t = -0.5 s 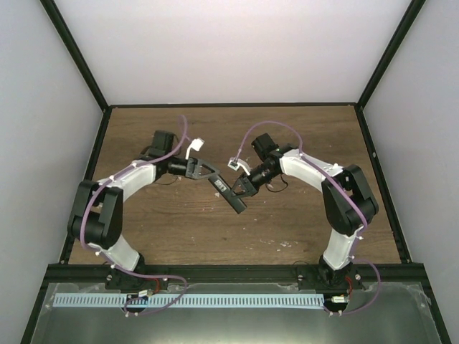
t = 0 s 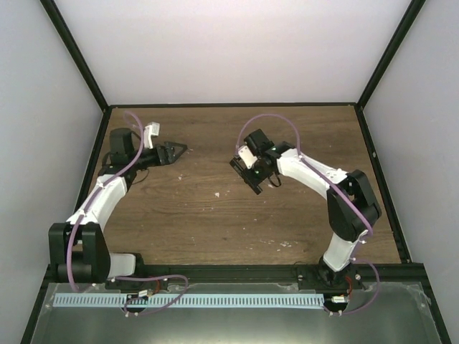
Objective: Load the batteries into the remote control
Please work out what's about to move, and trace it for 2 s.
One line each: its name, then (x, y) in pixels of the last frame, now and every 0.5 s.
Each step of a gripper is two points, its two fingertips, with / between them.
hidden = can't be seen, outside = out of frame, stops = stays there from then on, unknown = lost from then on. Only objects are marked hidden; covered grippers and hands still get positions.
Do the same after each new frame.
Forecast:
black remote control: (246, 176) (256, 177) stops
robot's left gripper: (175, 149)/(187, 147) (167, 148)/(182, 144) (167, 149)/(182, 145) (167, 151)/(182, 147) (161, 145)/(179, 141)
robot's right gripper: (247, 180)/(249, 178) (257, 178)/(259, 176) (260, 179)/(262, 177) (256, 183)/(264, 177) (243, 180)/(266, 165)

